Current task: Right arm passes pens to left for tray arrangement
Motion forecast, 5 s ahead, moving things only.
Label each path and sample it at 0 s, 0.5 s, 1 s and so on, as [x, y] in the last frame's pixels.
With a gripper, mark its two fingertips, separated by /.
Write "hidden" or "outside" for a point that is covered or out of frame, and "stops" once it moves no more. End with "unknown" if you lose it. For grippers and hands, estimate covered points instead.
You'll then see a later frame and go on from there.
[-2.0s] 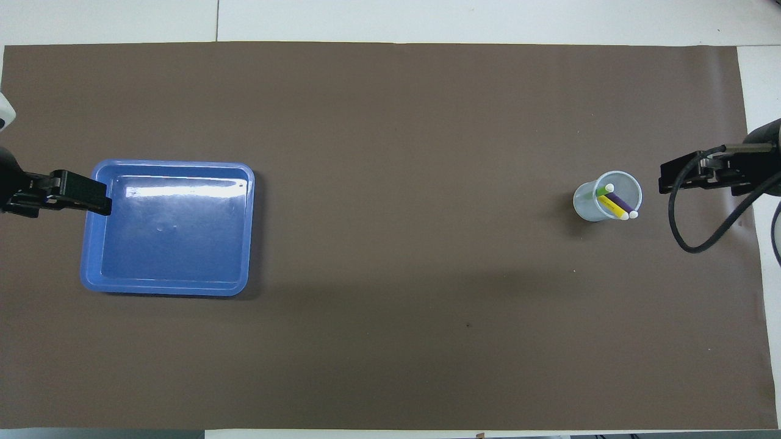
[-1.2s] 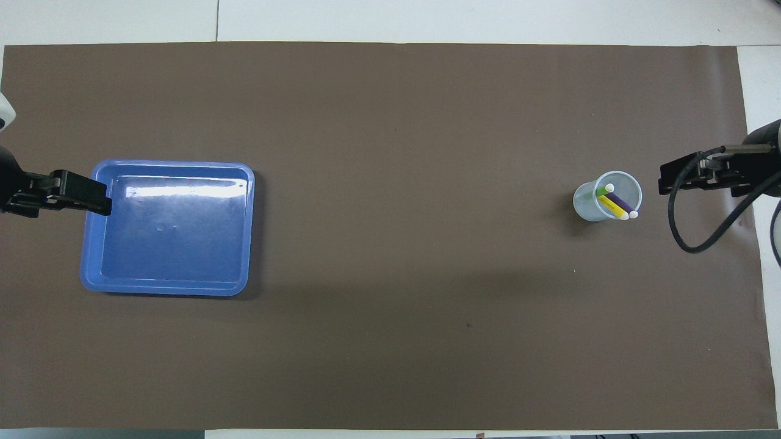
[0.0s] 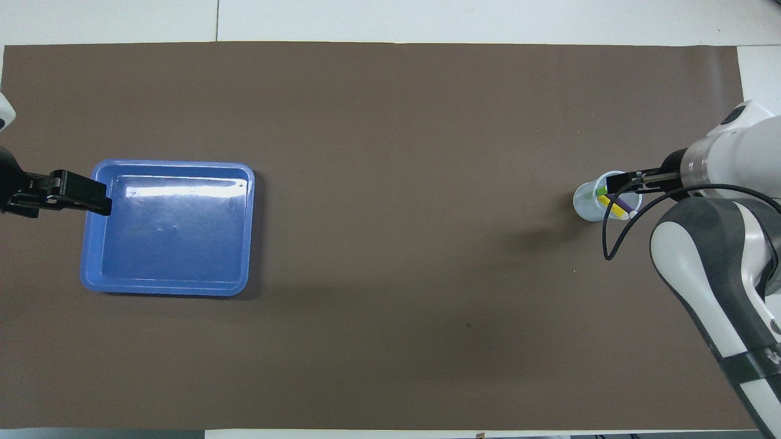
green pen: [602, 193] hidden hidden hidden hidden [628, 202] [628, 201] [536, 193] [416, 164] [350, 168] [320, 182]
robot's left gripper: [103, 207]/[34, 209] [103, 207]/[34, 209] [103, 207]/[34, 209] [103, 207]/[34, 209] [103, 207]/[34, 209] [103, 207]/[34, 209] [95, 210]/[23, 213] [69, 218]/outside [108, 226]/[46, 243] [211, 206]/[180, 242] [215, 150]/[219, 213]
robot's right gripper: [660, 181]/[609, 186] [640, 186]/[593, 191] [629, 183]/[597, 186] [625, 184]/[595, 188] [610, 184]/[601, 185] [637, 190]/[628, 191] [668, 193]/[659, 193] [567, 188]/[560, 184] [452, 164]/[448, 155] [388, 174]/[385, 163] [355, 187]/[352, 176]

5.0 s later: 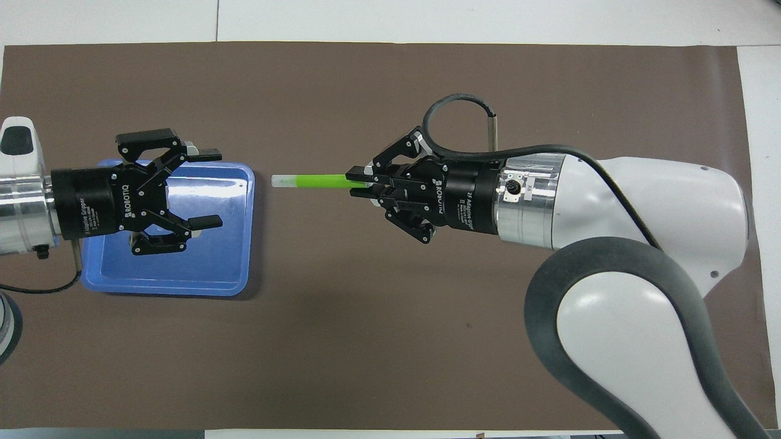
green pen: [320, 182] [315, 186] [299, 193] [292, 195] [288, 201] [289, 201] [289, 198] [289, 197] [290, 196] [275, 211] [249, 232]
robot's left gripper: [216, 152]/[219, 214] [234, 144]/[246, 210] [270, 168]/[277, 228] [278, 166]/[289, 219] [273, 170]/[284, 218] [273, 174]/[282, 210] [279, 187]/[282, 198] [278, 187]/[281, 198] [275, 184]/[278, 196] [260, 199]/[260, 209] [220, 223]/[214, 230]
robot's right gripper: [356, 187]/[352, 175] [340, 198]/[337, 186] [331, 196]/[328, 184] [320, 204]/[316, 193] [318, 205]/[314, 193] [320, 205]/[316, 193] [320, 201]/[316, 189] [321, 203]/[316, 188] [359, 217]/[331, 162] [455, 185]/[420, 138] [572, 160]/[523, 138]

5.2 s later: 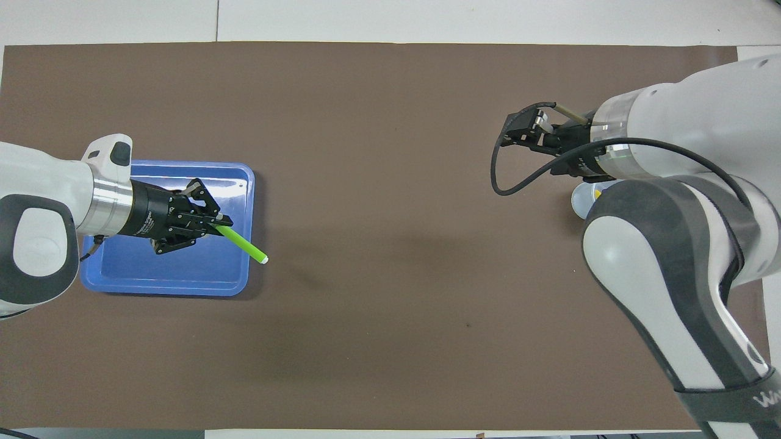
green pen: [239, 240] [197, 230] [199, 231] [201, 232] [208, 229] stops
purple pen: hidden [615, 200] [615, 200] [615, 200] [615, 200] hidden hidden [615, 200] [613, 205] [607, 220] [605, 221]
translucent plastic cup: [605, 196] [605, 196] [605, 196] [605, 196] [605, 196] [605, 196] [605, 196] [605, 196] [606, 201] [607, 216] [607, 216]
robot's left gripper: [205, 221]/[198, 226] [199, 210]/[191, 211] [202, 213]/[194, 213] [211, 212]/[189, 213] [220, 207]/[175, 209] [217, 187]/[170, 195] [207, 168]/[162, 195] [197, 174]/[155, 208] stops
robot's right gripper: [608, 150]/[556, 138] [681, 150]/[621, 151] [716, 165]/[651, 167] [674, 184]/[619, 185] [636, 205]/[589, 209] [627, 201]/[581, 205] [620, 199]/[574, 204] [616, 206]/[571, 211] [604, 208]/[571, 210] [599, 206]/[583, 206] [604, 196]/[588, 196]

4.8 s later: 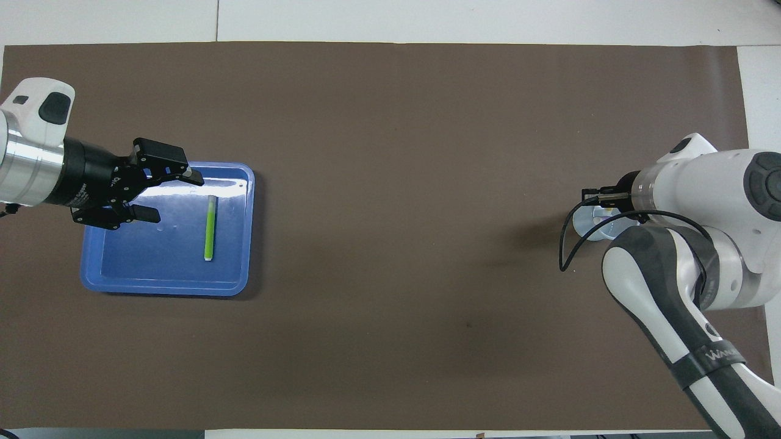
yellow pen: hidden hidden hidden [621, 213] [617, 222] [617, 222] [617, 222] [617, 221] [613, 220] [622, 217] [642, 219]
robot's right gripper: [602, 196]/[586, 196] [606, 198]/[589, 199] [625, 198]/[606, 198] [645, 201]/[624, 202] [664, 203]/[634, 204] [654, 220]/[624, 222] [647, 234]/[618, 236] [643, 231]/[615, 234] [632, 233]/[623, 234] [641, 227]/[632, 228] [687, 235]/[676, 236]

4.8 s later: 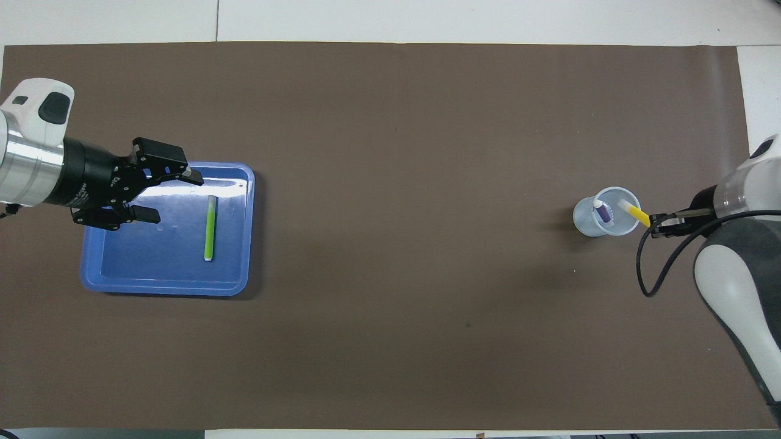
yellow pen: [638, 216] [646, 226] [557, 213] [386, 197] [314, 207] [278, 229] [272, 235] [270, 236] stops
robot's left gripper: [196, 176]/[157, 213] [170, 154]/[155, 204] [198, 153]/[197, 209] [218, 158]/[223, 213] [253, 176]/[254, 230] [263, 192]/[268, 245] [263, 199]/[268, 244] [267, 206]/[271, 237] [270, 218]/[272, 228] [267, 217]/[268, 226] [262, 214]/[263, 224]
robot's right gripper: [675, 232]/[664, 233] [657, 243]/[648, 243] [544, 214]/[537, 209] [406, 217]/[398, 210] [325, 234]/[317, 227] [296, 257]/[288, 250] [290, 263]/[282, 256] [289, 265]/[280, 258] [287, 262]/[278, 255] [292, 266]/[276, 253] [370, 256]/[321, 226]

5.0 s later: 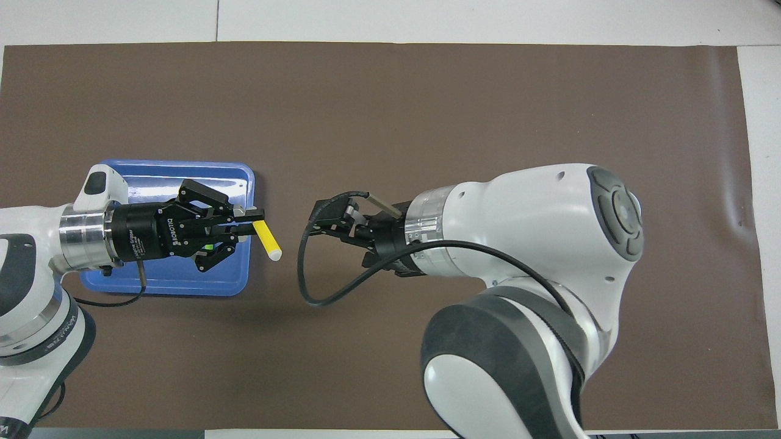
yellow pen: [265, 237] [257, 241] [223, 247] [171, 236] [162, 224] stops
robot's left gripper: [262, 214]/[263, 224] [252, 219]/[250, 227] [223, 220]/[216, 225] [168, 219]/[160, 219] [168, 201]/[160, 201] [168, 205]/[160, 205] [178, 205]/[148, 206] [180, 189]/[134, 193] [168, 180]/[120, 197] [176, 174]/[136, 207] [176, 184]/[155, 229]
robot's right gripper: [364, 258]/[315, 228] [496, 198]/[447, 175] [600, 182]/[544, 175] [656, 188]/[599, 191] [650, 195]/[595, 201] [633, 203]/[583, 212] [628, 199]/[591, 208] [624, 197]/[595, 203] [617, 191]/[601, 194] [623, 189]/[606, 192] [621, 186]/[606, 189]

